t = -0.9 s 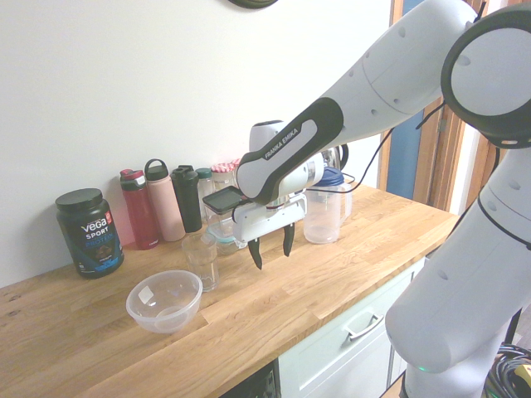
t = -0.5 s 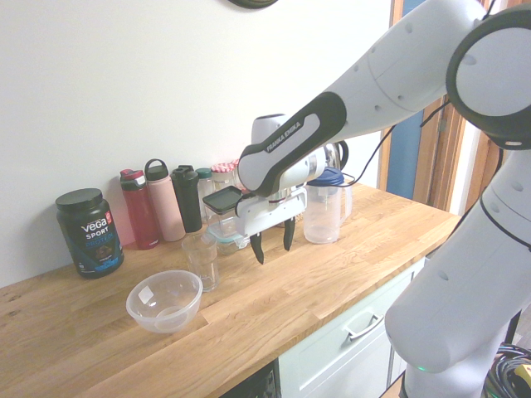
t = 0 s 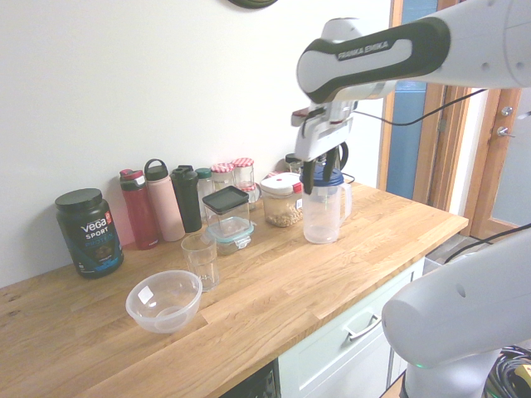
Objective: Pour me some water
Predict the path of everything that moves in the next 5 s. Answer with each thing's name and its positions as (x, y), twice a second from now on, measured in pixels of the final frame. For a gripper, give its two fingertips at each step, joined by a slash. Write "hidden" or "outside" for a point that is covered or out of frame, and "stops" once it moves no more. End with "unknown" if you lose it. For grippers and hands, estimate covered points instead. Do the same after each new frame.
clear pitcher with blue lid: (323, 205) (323, 205) (323, 204) (323, 204) (323, 203) (319, 190) (297, 183) (265, 202) (253, 209) (251, 211) (251, 203)
robot gripper with black fingers: (308, 194)/(325, 184) (340, 190)/(356, 179) (337, 196)/(352, 186) (332, 202)/(346, 192) (337, 200)/(346, 193) (337, 183)/(343, 179) (316, 169)/(321, 165) (281, 181)/(284, 176) (260, 183)/(264, 178) (251, 185)/(254, 179) (250, 177)/(253, 172)

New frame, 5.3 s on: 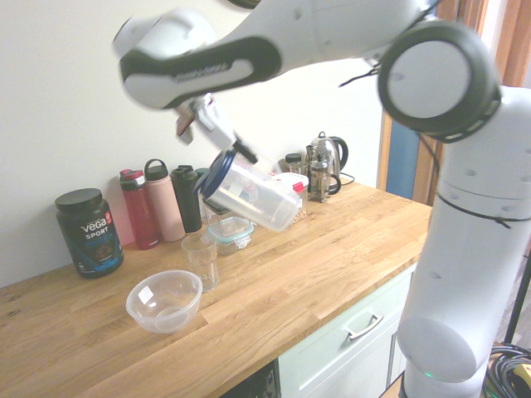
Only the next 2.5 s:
clear pitcher with blue lid: (251, 192) (280, 170) (310, 182) (315, 189) (316, 193) (318, 201)
robot gripper with black fingers: (255, 163)/(258, 158) (293, 144)/(297, 140) (327, 165)/(334, 160) (331, 181)/(338, 177) (330, 194)/(338, 189) (333, 200)/(342, 194)

